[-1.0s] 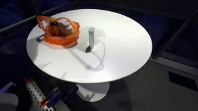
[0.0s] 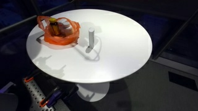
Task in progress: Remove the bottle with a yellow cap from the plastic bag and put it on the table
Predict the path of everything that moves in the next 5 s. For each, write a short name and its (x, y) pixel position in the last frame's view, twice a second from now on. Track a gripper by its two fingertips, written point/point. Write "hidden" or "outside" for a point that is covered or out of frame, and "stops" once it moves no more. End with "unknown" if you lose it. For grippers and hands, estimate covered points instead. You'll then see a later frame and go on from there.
brown bottle with yellow cap: (55, 27) (55, 27) (55, 27) (55, 27) (55, 27) (55, 27) (55, 27) (55, 27) (54, 27) (55, 24) (60, 14)
orange plastic bag: (60, 31) (60, 31) (60, 31) (60, 31) (60, 31) (60, 31) (60, 31) (60, 31) (60, 31) (61, 31) (65, 31)
white pill bottle: (67, 29) (67, 29) (67, 29) (67, 29) (67, 29) (67, 29) (67, 29) (67, 29) (67, 29) (69, 29) (72, 29)
white bottle with red label: (64, 26) (64, 26) (64, 26) (64, 26) (64, 26) (64, 26) (64, 26) (64, 26) (64, 26) (65, 26) (69, 26)
black robot gripper: outside outside outside (48, 13)/(63, 15) (47, 13)/(62, 15) (44, 15)/(60, 16) (44, 19)/(59, 20) (43, 21)/(59, 22) (45, 21)/(56, 22) (48, 19)/(57, 19) (52, 8)/(60, 7)

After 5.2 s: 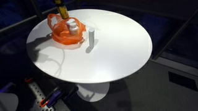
brown bottle with yellow cap: (62, 9) (72, 1) (82, 5) (87, 14) (92, 21) (95, 27) (96, 31) (96, 32) stops
black robot gripper: (54, 3)/(62, 2) outside outside (85, 11)/(93, 12) (87, 15)/(95, 16) (90, 21)/(98, 22) (89, 21)/(98, 22) (83, 14)/(96, 16) (79, 8)/(94, 12) outside outside

